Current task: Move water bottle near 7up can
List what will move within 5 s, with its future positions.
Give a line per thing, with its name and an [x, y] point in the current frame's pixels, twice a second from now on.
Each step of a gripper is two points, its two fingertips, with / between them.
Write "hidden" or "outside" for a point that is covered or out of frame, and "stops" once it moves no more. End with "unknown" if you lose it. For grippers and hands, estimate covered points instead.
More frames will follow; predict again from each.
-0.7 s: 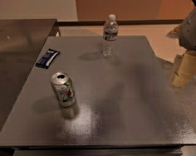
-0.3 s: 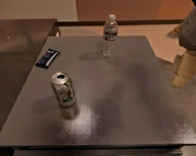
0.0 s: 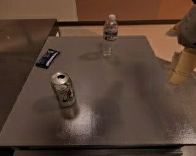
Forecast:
clear plastic water bottle: [110, 37] [110, 37] [110, 37] [110, 37] [110, 37] [110, 37] [110, 37] [110, 36] [109, 35] [108, 37] [105, 43]
robot gripper: [171, 85]/[167, 34] [156, 74]/[160, 30] [142, 63]/[152, 25] [129, 55]/[143, 23] [118, 47]/[132, 21] [110, 41]/[121, 23] [107, 37]/[113, 25] [105, 35]/[110, 27] [105, 35]/[109, 26] [104, 37]/[107, 27] [102, 43]/[105, 32]

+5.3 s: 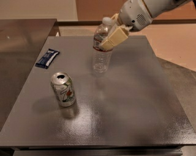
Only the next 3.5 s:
clear plastic water bottle: [103, 46] [98, 56] [92, 64] [89, 68] [88, 71] [88, 72] stops
robot gripper: [101, 48]/[104, 35] [96, 57]/[99, 44] [90, 67]/[93, 52] [86, 72]/[89, 57] [85, 74]/[88, 59] [84, 75]/[87, 60] stops

